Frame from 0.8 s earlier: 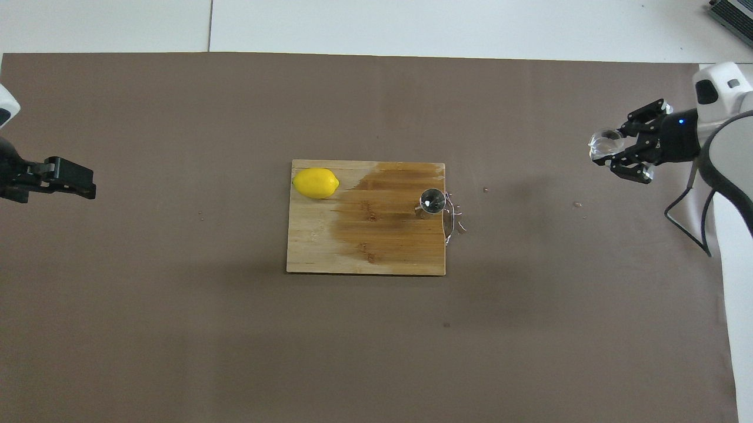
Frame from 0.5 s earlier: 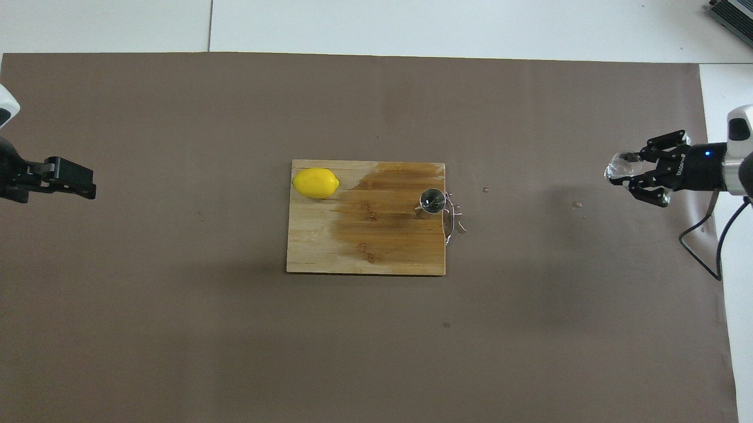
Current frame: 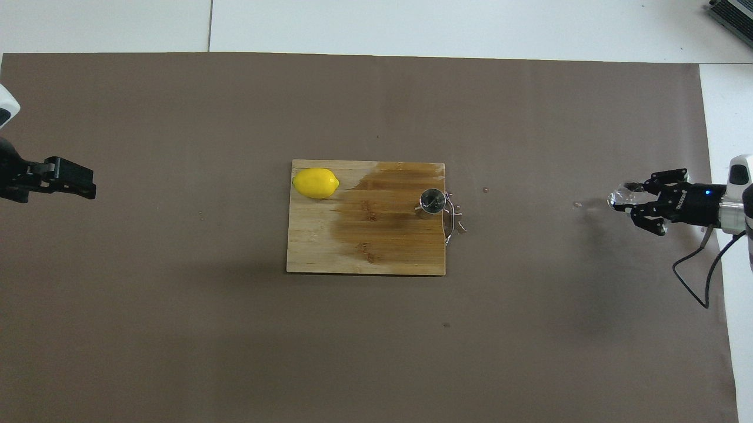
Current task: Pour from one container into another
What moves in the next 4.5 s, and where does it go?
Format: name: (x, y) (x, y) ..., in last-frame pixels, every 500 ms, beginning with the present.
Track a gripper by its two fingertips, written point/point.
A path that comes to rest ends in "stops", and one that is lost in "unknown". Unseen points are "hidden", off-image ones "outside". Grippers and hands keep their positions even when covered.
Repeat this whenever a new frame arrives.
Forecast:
robot's right gripper: (623, 186)/(613, 204) (619, 189)/(609, 205) (613, 190)/(604, 207) (606, 189)/(598, 208) (601, 159)/(583, 195) (609, 133)/(581, 163) (628, 136)/(586, 153) (662, 158)/(612, 161) (715, 188)/(657, 186) outside/(691, 203)

